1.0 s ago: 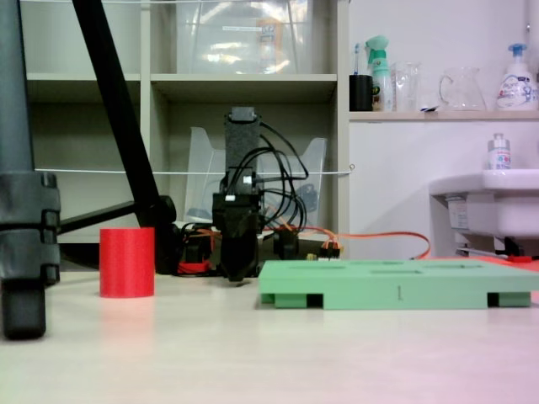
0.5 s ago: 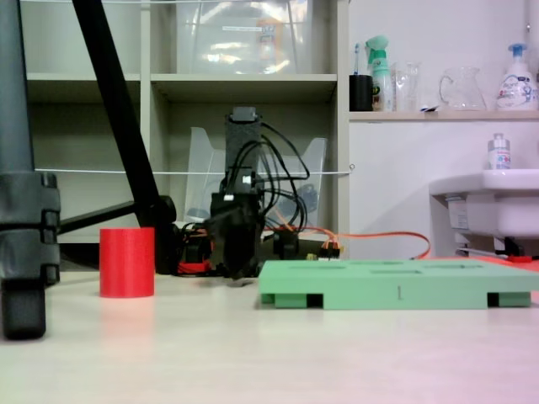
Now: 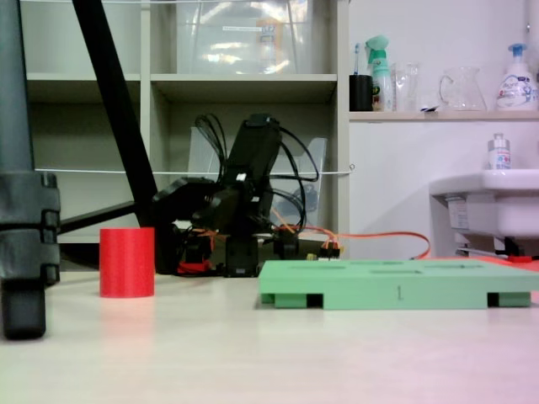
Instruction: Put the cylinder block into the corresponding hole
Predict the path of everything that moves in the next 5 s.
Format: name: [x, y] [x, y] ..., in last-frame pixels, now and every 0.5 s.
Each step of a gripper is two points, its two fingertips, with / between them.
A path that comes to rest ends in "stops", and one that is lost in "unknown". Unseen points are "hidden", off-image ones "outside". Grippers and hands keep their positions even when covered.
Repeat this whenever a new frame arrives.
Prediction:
red cylinder block: [127, 262] [127, 262] [127, 262] [127, 262] [142, 245] [227, 186] [305, 226] [318, 243] [318, 253] [318, 261] [318, 261]
black robot gripper: [193, 220]/[154, 199] [183, 224]/[136, 210] [165, 247]/[121, 238] [145, 261]/[109, 254] [154, 245]/[119, 243] [252, 182]/[195, 186] [337, 222]/[277, 220] [351, 241]/[291, 240] [351, 243]/[288, 239] [334, 246]/[278, 240] [248, 266]/[234, 264]

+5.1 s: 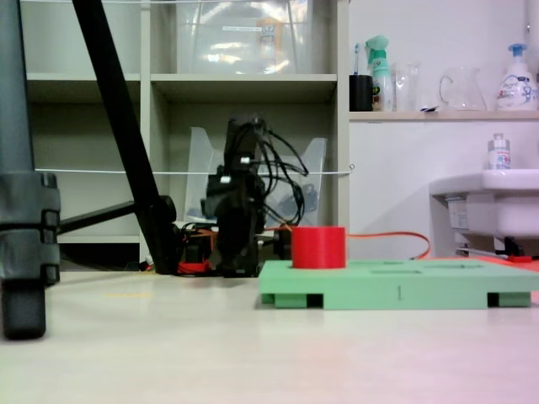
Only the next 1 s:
black robot gripper: [231, 270]/[225, 268] [227, 284]/[221, 283] [227, 284]/[221, 283]

